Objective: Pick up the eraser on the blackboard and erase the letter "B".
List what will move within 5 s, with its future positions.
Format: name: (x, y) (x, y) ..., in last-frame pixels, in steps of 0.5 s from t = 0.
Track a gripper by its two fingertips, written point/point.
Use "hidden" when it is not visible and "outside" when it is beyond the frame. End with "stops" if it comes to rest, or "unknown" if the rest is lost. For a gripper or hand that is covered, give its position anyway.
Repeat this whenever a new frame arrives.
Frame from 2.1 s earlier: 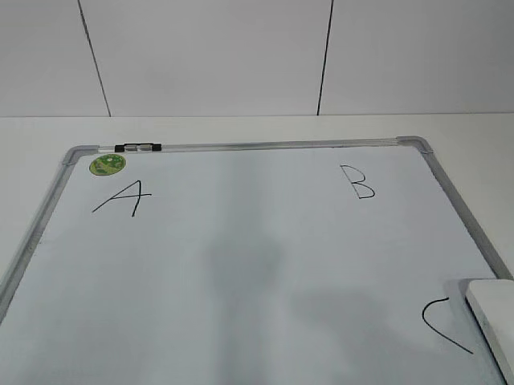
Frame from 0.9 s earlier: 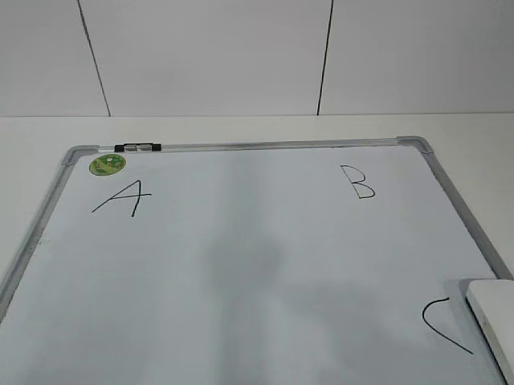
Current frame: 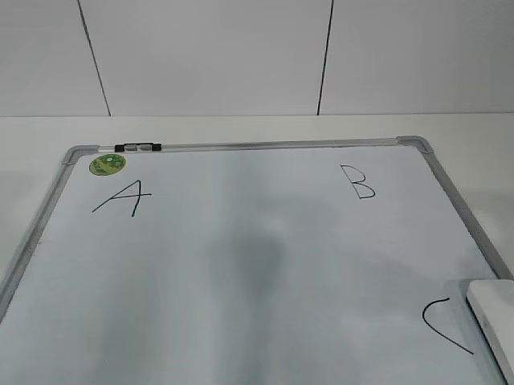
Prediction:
robot's left gripper: outside outside outside/(16, 194) (11, 201)/(39, 199) (31, 220)/(54, 219) (41, 231)/(62, 230) (53, 231)/(60, 231) (57, 231)/(59, 231) stops
robot's right gripper: outside outside outside outside outside outside outside outside outside outside (512, 326)/outside

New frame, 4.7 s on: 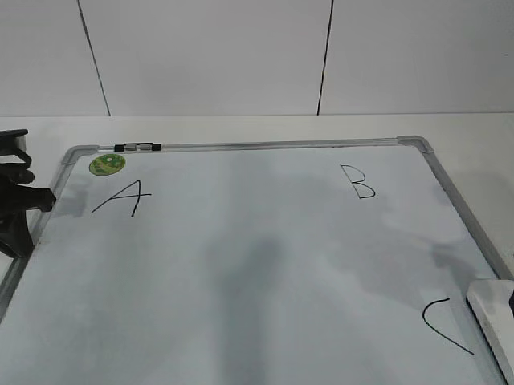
white board eraser: (512, 332) (512, 332) (512, 332) (512, 332) (512, 332) (512, 332) (512, 332) (512, 332) (512, 332) (512, 322) (512, 254)
robot's right gripper: outside (506, 334)/outside (503, 339)/outside (504, 338)/outside (497, 334)/outside (494, 336)/outside (492, 346)/outside (499, 346)/outside (502, 346)/outside (511, 347)/outside (506, 269)/outside

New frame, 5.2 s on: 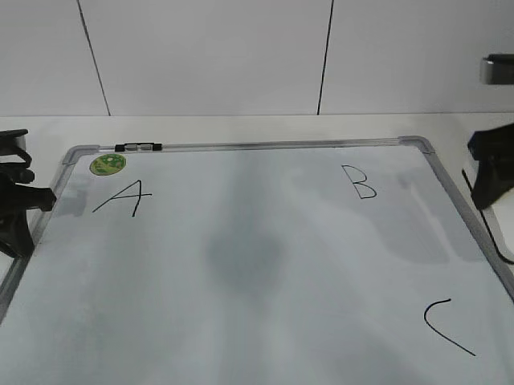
white board eraser: (510, 210) (439, 160) (404, 172) (369, 184) (328, 189) (384, 172) (387, 171) (325, 188) (317, 177) (406, 182) (457, 207)
robot's right gripper: (491, 211)/outside (416, 150)/(458, 149) (368, 182)/(404, 179) (345, 183)/(379, 177) (302, 187)/(335, 180) (363, 168)/(398, 168) (361, 168)/(396, 168) (273, 191)/(306, 186) (279, 158)/(315, 152) (379, 164)/(423, 161) (436, 193)/(479, 193)

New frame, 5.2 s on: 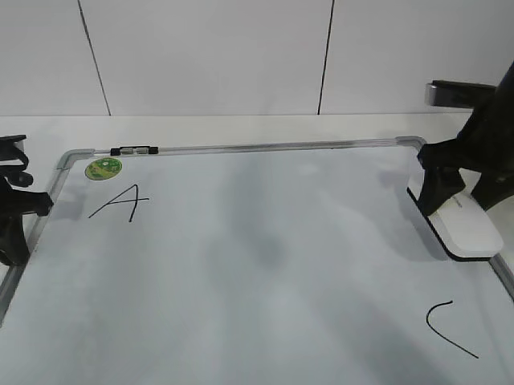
white board eraser: (455, 215) (453, 221) (456, 222) (457, 222) (455, 225) stops
robot's left gripper: (55, 240)/(58, 240) (55, 240)/(58, 240) (55, 240)/(58, 240) (56, 240)/(59, 240) (56, 240)/(59, 240) (56, 240)/(59, 240) (47, 246)/(67, 244) (20, 226)/(43, 225) outside outside outside
robot's right gripper: (429, 208)/(471, 208) (429, 215)/(470, 213) (431, 219)/(471, 216) (433, 219)/(473, 216) (430, 219)/(476, 216) (433, 173)/(479, 170) (447, 114)/(497, 115) (499, 39)/outside outside outside outside

